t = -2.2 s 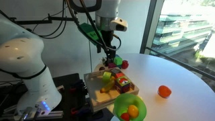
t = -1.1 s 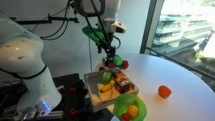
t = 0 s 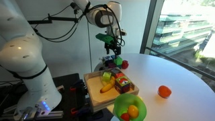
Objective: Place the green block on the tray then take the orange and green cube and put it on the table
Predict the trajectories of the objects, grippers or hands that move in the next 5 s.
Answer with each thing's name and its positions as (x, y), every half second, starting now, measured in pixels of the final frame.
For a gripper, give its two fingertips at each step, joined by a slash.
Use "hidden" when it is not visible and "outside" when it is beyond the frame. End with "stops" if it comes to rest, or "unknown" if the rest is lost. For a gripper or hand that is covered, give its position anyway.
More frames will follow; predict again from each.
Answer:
green block: (118, 61) (118, 61) (118, 61) (118, 61) (118, 61) (118, 61) (118, 62) (119, 63) (118, 67) (113, 72) (114, 75)
gripper: (115, 59)/(108, 55) (120, 59)/(112, 55) (121, 59)/(114, 55) (121, 58)/(115, 55) (122, 60)/(116, 57) (121, 63)/(116, 59) (120, 63)/(117, 61) (121, 64)/(117, 62) (119, 68)/(115, 66) (114, 73)/(111, 71) (114, 75)/(109, 72)

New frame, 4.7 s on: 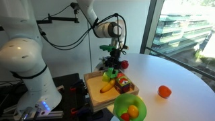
green block: (112, 73) (114, 76) stops
orange and green picture cube: (123, 85) (123, 85) (123, 85) (123, 85) (123, 85) (123, 85) (123, 86) (123, 86) (123, 85) (124, 80) (128, 76)
gripper: (114, 74)/(110, 72) (115, 75)/(109, 71) (119, 76)/(113, 71) (122, 78)/(116, 73) (126, 80)/(120, 74) (128, 83)/(121, 76) (126, 85)/(120, 79) (125, 84)/(123, 81) (124, 82)/(124, 82) (125, 78)/(125, 78) (129, 73)/(128, 73)

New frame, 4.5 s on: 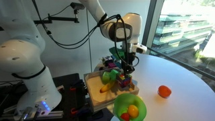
orange and green picture cube: (124, 80) (128, 75) (132, 71) (135, 70) (135, 73) stops
gripper: (126, 78)/(125, 77) (129, 73)/(129, 72) (134, 69)/(134, 68) (139, 69)/(138, 68) (139, 72)/(136, 70) (138, 73)/(132, 67) (132, 71)/(125, 66) (128, 66)/(120, 61) (123, 60)/(115, 56) (121, 56)/(112, 52) (121, 56)/(112, 51)

